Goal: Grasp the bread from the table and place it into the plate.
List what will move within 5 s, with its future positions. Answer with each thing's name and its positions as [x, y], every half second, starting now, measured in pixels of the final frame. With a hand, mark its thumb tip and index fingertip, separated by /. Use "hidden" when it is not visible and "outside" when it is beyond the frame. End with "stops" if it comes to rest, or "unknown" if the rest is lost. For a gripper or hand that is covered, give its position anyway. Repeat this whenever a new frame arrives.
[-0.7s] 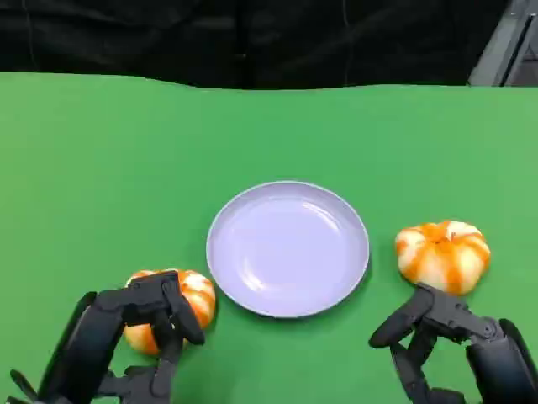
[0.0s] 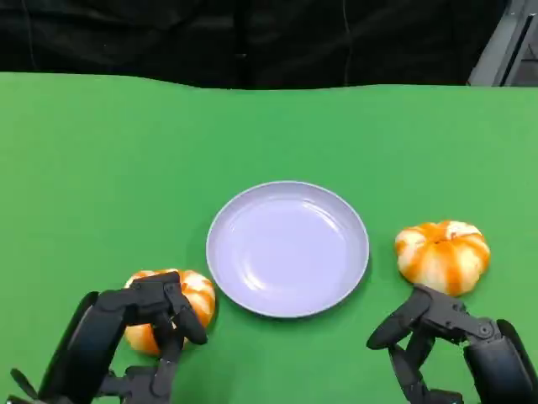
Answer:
orange and white striped bread: [170, 311] [170, 311] [170, 311] [170, 311] [172, 307] [176, 300] [200, 283] [230, 260] [263, 239] [288, 249] [294, 276]
left robot hand: [177, 331]/[204, 342] [190, 343]/[207, 289] [191, 358]/[204, 252] [185, 367]/[200, 252] [194, 353]/[208, 267] [198, 325]/[211, 275] [210, 317]/[232, 276] [234, 296]/[260, 259] [267, 275]/[293, 241] [284, 278]/[308, 228] [267, 295]/[294, 216]
right robot hand: [393, 347]/[367, 345] [389, 349]/[364, 348] [383, 355]/[358, 353] [377, 362]/[351, 361] [378, 364]/[352, 363] [378, 363]/[353, 362] [377, 362]/[352, 360] [377, 367]/[352, 365] stops

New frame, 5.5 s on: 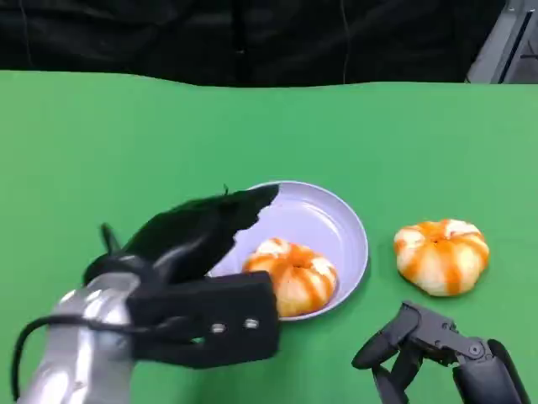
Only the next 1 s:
left robot hand: [256, 284]/[278, 187] [216, 293]/[237, 248] [160, 316]/[191, 315]

